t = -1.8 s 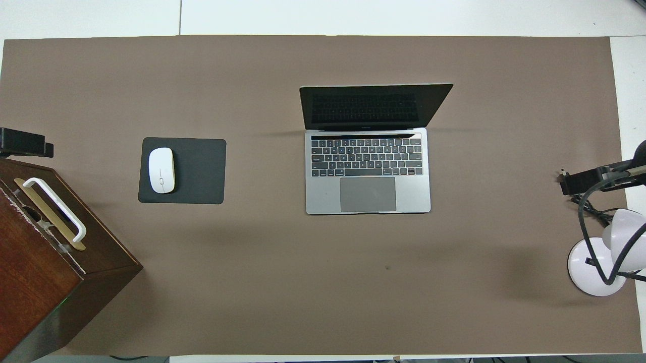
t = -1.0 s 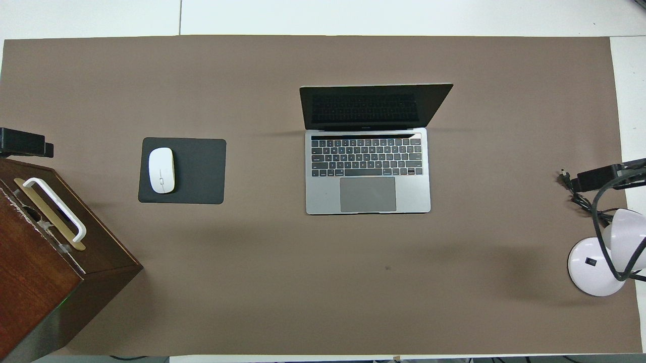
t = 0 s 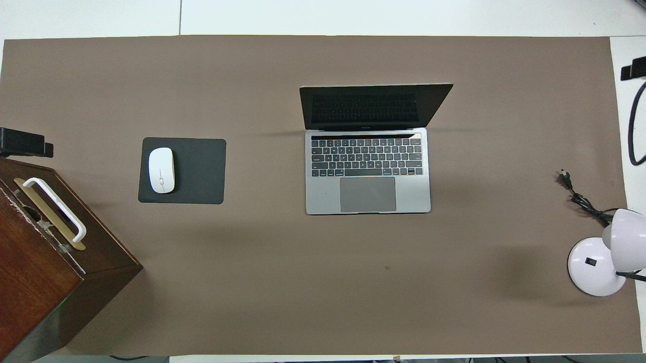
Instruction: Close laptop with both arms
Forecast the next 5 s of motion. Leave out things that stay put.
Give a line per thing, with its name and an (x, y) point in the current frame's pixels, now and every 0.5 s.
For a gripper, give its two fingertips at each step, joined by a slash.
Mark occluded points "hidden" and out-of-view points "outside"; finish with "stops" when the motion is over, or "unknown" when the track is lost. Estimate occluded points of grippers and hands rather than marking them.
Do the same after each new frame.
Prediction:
robot's left gripper: (44, 149)/outside (50, 150)/outside (53, 148)/outside (37, 148)/(31, 148) (116, 144)/(116, 144) (189, 163)/(189, 163) (248, 180)/(248, 180) (289, 183)/(289, 183) (302, 185)/(301, 185) (310, 191)/(310, 190) (315, 196)/(314, 195)
robot's right gripper: outside/(626, 72) (623, 12)/(604, 14) outside (453, 9)/(453, 9) (407, 27)/(407, 27) (400, 32)/(400, 32) (399, 38)/(399, 38) (401, 67)/(400, 67) (404, 81)/(404, 81) (405, 83)/(405, 83) (404, 89)/(403, 89)

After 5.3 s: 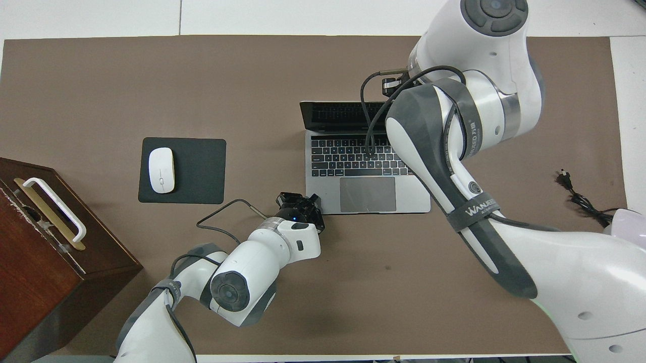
silver laptop: (370, 156) (370, 168) stops
robot's right gripper: (406, 100)/(405, 100) (414, 130)/(414, 129) (413, 150)/(413, 150) (411, 166)/(411, 166) (413, 176)/(412, 176) (415, 187)/(415, 187) (414, 197)/(413, 197) (412, 204)/(412, 204) (413, 208)/(412, 208) (413, 206)/(413, 206) (421, 191)/(420, 191)

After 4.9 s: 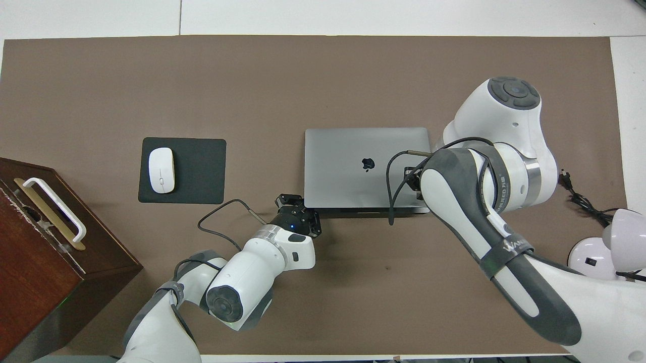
robot's left gripper: (314, 195)/(313, 195) (314, 195)/(313, 195) (314, 195)/(313, 195) (306, 194)/(306, 194) (272, 197)/(272, 197) (257, 203)/(257, 203) (224, 201)/(220, 199) (184, 199)/(153, 188) (103, 179)/(56, 174) (59, 157)/(7, 156) (47, 157)/outside
robot's right gripper: (420, 195)/(419, 195) (433, 149)/(433, 149) (527, 103)/(522, 103) (609, 101)/(571, 103) (607, 119)/(552, 113) (635, 149)/(574, 141) (645, 145)/(587, 135) outside/(591, 132) outside/(599, 139) outside/(600, 139) outside/(596, 155)

